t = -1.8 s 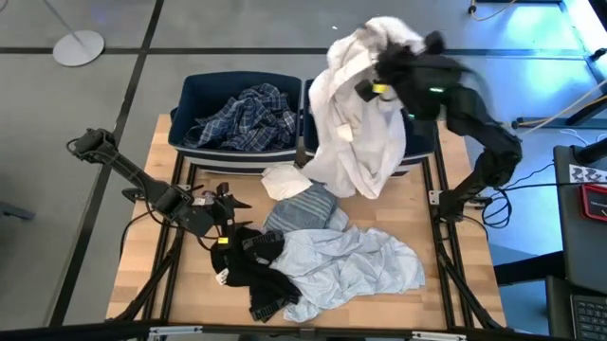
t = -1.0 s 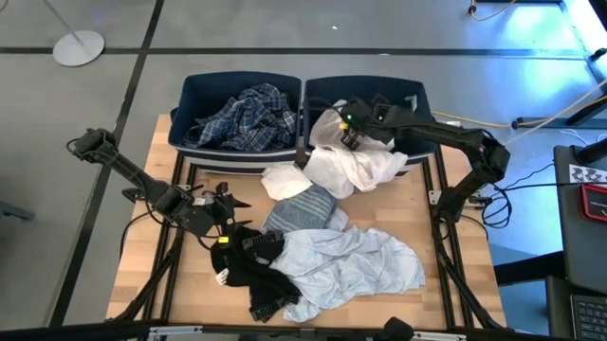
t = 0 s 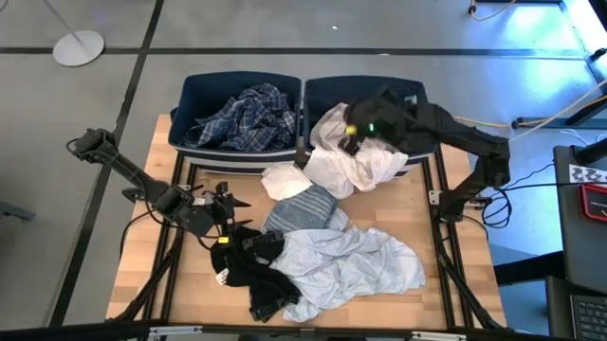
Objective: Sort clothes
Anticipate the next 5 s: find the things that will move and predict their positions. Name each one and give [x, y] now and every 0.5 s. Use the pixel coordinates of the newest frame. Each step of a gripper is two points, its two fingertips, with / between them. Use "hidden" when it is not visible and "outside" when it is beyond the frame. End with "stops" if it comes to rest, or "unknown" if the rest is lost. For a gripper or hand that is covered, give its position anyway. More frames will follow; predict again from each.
white shirt: [353, 152] [353, 152] [353, 152] [353, 150] [354, 147] [353, 139] [351, 131] stops
robot's right gripper: [344, 119]/[351, 109] [341, 209]/[343, 196] [345, 198]/[352, 189] [336, 185]/[344, 177] [337, 177]/[337, 176] [351, 128]/[352, 128] [359, 100]/[360, 99] [355, 117]/[362, 110] [352, 124]/[366, 110] [324, 189]/[331, 170] [300, 221]/[306, 202]

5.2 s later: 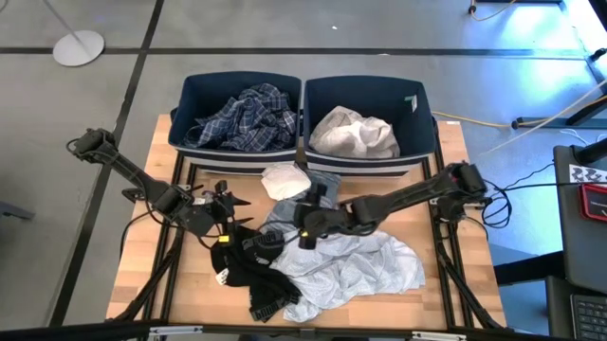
white socks: [285, 181] [285, 181] [285, 180] [282, 180] [298, 162] [319, 139] [340, 116] [374, 98] [388, 116] [391, 120] [393, 124]
robot's right gripper: [290, 219]/[294, 200] [286, 188]/[293, 172] [291, 178]/[300, 164] [292, 180]/[293, 177] [288, 182]/[288, 181] [298, 167]/[298, 166] [360, 118]/[362, 116] [389, 99]/[392, 97] [391, 107]/[403, 101] [365, 126]/[384, 114] [346, 164]/[361, 144]

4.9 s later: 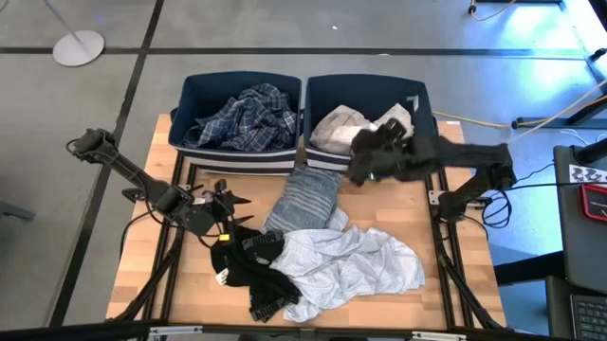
black socks with white tag: [245, 254] [245, 254] [245, 254] [245, 254] [245, 254] [244, 254] [252, 238] [267, 189] [271, 140] [267, 101] [273, 118]
robot's left gripper: [252, 203]/[254, 216] [252, 203]/[254, 216] [256, 199]/[258, 212] [267, 220]/[269, 233] [266, 241]/[267, 254] [264, 244]/[264, 251] [266, 234]/[266, 234] [265, 172]/[265, 173] [244, 90]/[245, 92] [255, 72]/[257, 73] [264, 109]/[266, 111]
robot's right gripper: [349, 152]/[366, 134] [334, 213]/[341, 191] [312, 235]/[315, 214] [313, 248]/[313, 226] [312, 248]/[312, 226] [312, 248]/[312, 226] [312, 243]/[313, 221] stops

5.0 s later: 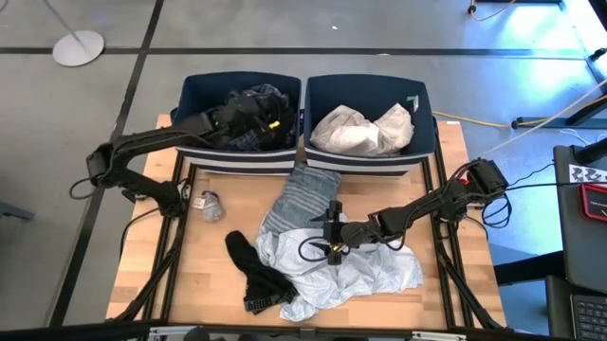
black socks: [260, 276] [260, 276] [260, 276] [260, 276] [260, 276] [260, 276] [261, 278] [262, 279] [261, 271] [260, 257] [258, 202]
robot's left gripper: [264, 109]/[266, 111] [259, 108]/[267, 118] [263, 151]/[267, 164] [256, 212]/[257, 227] [250, 237]/[250, 251] [252, 250]/[250, 264] [250, 261]/[248, 274] [249, 265]/[249, 271] [247, 267]/[247, 269] [255, 258]/[255, 259] [262, 186]/[262, 188]

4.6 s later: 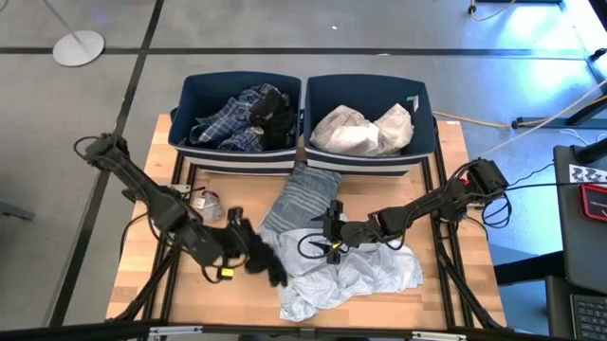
black socks: [260, 254] [258, 189] [256, 125] [248, 100] [234, 98] [223, 102] [216, 104] stops
robot's left gripper: [259, 249]/[258, 251] [259, 170]/[260, 173] [241, 111]/[243, 113] [221, 85]/[224, 86] [219, 89]/[227, 93] [214, 113]/[224, 121] [220, 150]/[228, 159] [231, 182]/[236, 194] [214, 204]/[223, 214] [208, 206]/[217, 214] [211, 212]/[220, 220]

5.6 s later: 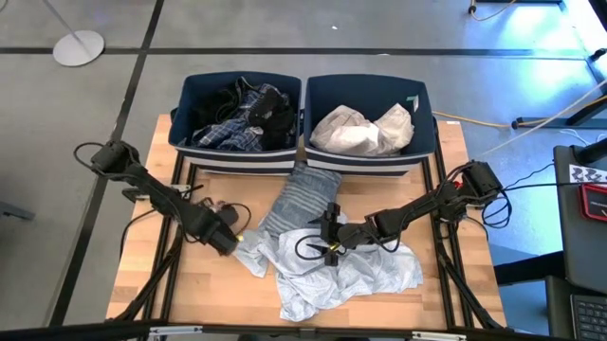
grey and purple socks: [216, 212] [252, 243] [278, 251] [281, 253] [283, 255] [283, 253] [285, 247] [304, 203] [335, 129] [349, 108] [351, 110]
robot's left gripper: [224, 225]/[224, 225] [244, 254]/[244, 255] [267, 260]/[267, 261] [274, 258]/[274, 260] [274, 259]/[274, 261] [274, 259]/[274, 261] [276, 254]/[274, 262] [259, 235]/[257, 248] [260, 234]/[258, 246] [261, 233]/[260, 244] [261, 230]/[261, 241]
robot's right gripper: [306, 244]/[308, 223] [304, 251]/[304, 229] [301, 270]/[295, 246] [282, 261]/[278, 239] [278, 267]/[274, 245] [278, 263]/[276, 254] [277, 258]/[276, 254] [300, 210]/[300, 206] [340, 120]/[343, 117] [358, 107]/[361, 104] [356, 115]/[358, 113]

